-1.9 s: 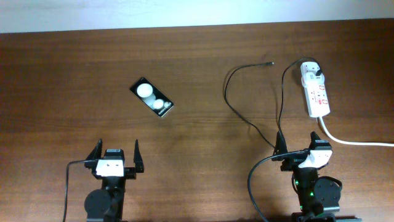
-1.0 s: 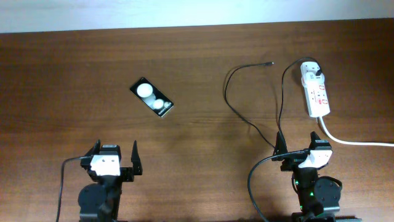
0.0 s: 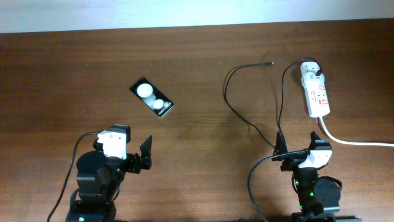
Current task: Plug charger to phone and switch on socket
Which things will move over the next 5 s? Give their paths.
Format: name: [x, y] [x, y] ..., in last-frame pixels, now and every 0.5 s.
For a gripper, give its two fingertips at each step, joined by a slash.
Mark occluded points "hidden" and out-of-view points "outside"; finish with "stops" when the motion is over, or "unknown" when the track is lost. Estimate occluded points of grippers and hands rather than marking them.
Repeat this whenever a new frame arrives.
black smartphone: [151, 97] [151, 97] [151, 97] [151, 97] [151, 97] [151, 97] [151, 97] [151, 97] [150, 100] [148, 106] [146, 111]
robot's left gripper: [118, 133]/[149, 137] [121, 131]/[150, 130] [119, 130]/[149, 126] [104, 127]/[134, 112] [115, 55]/[143, 35] [140, 96]/[160, 79] [142, 102]/[162, 86] [143, 105]/[162, 90] [144, 105]/[163, 89] [147, 103]/[161, 91] [137, 106]/[154, 93]

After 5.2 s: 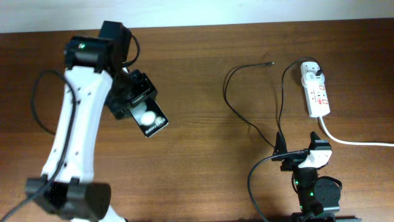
black smartphone: [145, 113] [150, 115] [177, 121] [181, 118] [181, 117] [179, 117] [181, 126] [185, 141] [190, 140] stops
robot's left gripper: [133, 113]/[154, 98] [137, 117]/[158, 102] [172, 127]/[188, 112] [175, 123]/[190, 107] [176, 123]/[190, 107] [176, 123]/[190, 107] [152, 129]/[175, 114] [91, 207]/[117, 186] [129, 169]/[142, 146] [159, 156]/[168, 129] [162, 149]/[171, 124]
robot's right gripper: [279, 133]/[311, 133] [280, 132]/[311, 132] [280, 133]/[311, 132] [242, 169]/[246, 159] [232, 146]/[251, 144] [175, 122]/[185, 123] [189, 123]/[190, 123] [187, 146]/[187, 146] [198, 143]/[198, 143] [201, 141]/[201, 141] [199, 144]/[199, 144]

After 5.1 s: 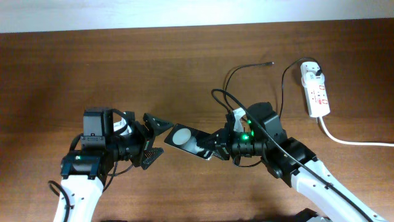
black smartphone: [190, 142] [186, 128] [174, 127] [163, 121] [159, 139] [159, 150] [158, 148] [158, 148] [158, 147] [169, 127] [182, 95]
black charger cable: [268, 102] [268, 102] [268, 102] [268, 102] [268, 102] [268, 102] [267, 105] [266, 111] [265, 118] [265, 126] [260, 134]
robot's left gripper: [162, 149]/[171, 124] [164, 140]/[170, 116] [166, 134]/[168, 117] [167, 122]/[167, 121] [158, 149]/[159, 149] [158, 150]/[159, 150] [156, 147]/[157, 146] [156, 147]/[157, 146] [157, 147]/[157, 147] [158, 147]/[159, 147] [182, 91]/[182, 91]
robot's right gripper: [199, 144]/[199, 144] [187, 137]/[187, 138] [175, 133]/[176, 134] [169, 130]/[171, 135] [194, 151]/[216, 164] [228, 73]/[258, 87] [226, 87]/[228, 87] [205, 131]/[232, 132] [222, 111]/[232, 114] [225, 114]/[225, 114] [203, 154]/[203, 154]

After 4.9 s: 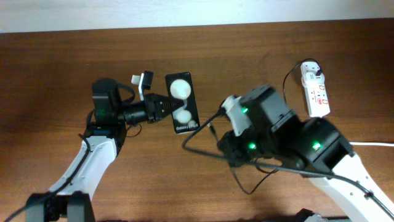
black smartphone: [182, 103] [179, 88] [175, 87] [174, 88] [174, 89] [172, 89] [172, 89] [171, 88] [172, 88] [175, 88] [195, 95]
black charger cable: [266, 133] [255, 133] [253, 130] [252, 130] [252, 130] [251, 129] [250, 128] [250, 128] [251, 129] [252, 130] [259, 132]
robot's left gripper: [182, 102]/[182, 102] [180, 88]/[180, 88] [174, 87]/[174, 87] [174, 88]/[174, 88] [174, 89]/[174, 89] [174, 93]/[174, 93] [173, 91]/[173, 91] [171, 90]/[171, 90] [175, 99]/[175, 99] [173, 90]/[173, 90] [190, 100]/[190, 100]
robot's right gripper: [219, 146]/[219, 146] [194, 145]/[195, 145] [190, 140]/[190, 140] [189, 141]/[190, 141] [187, 140]/[187, 140] [187, 138]/[188, 138] [185, 135]/[185, 135] [181, 133]/[182, 132] [174, 127]/[185, 123] [182, 131]/[183, 131] [201, 145]/[236, 132]

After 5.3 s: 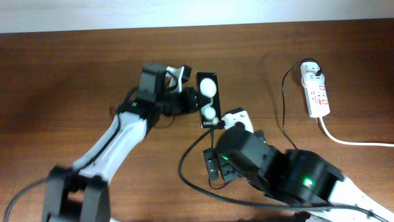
black smartphone: [209, 100] [203, 110] [200, 112] [197, 114] stops
robot's left gripper: [207, 100]/[208, 100] [201, 114]/[201, 114] [186, 115]/[199, 112] [132, 101]/[161, 98] [63, 127]/[107, 117] outside/[86, 213] outside outside outside outside outside/[67, 209]
robot's right gripper: [206, 153]/[241, 140] [212, 155]/[247, 148] [252, 161]/[289, 157] [288, 156]/[327, 155] outside outside outside outside [343, 131]/[379, 139] [306, 122]/[332, 131] [319, 95]/[346, 115]

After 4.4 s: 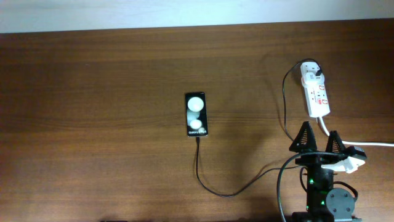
robot's left gripper: outside outside [92, 148]/[120, 137] [104, 173]/[131, 161] stops
robot's right gripper: [307, 122]/[333, 131] [307, 106]/[334, 123] [345, 97]/[346, 97] [331, 85]/[331, 85] [321, 86]/[321, 86] [348, 78]/[351, 81] [346, 75]/[376, 98] [339, 136]/[387, 140] [281, 129]/[311, 124] [278, 133]/[308, 132] [278, 133]/[309, 132]

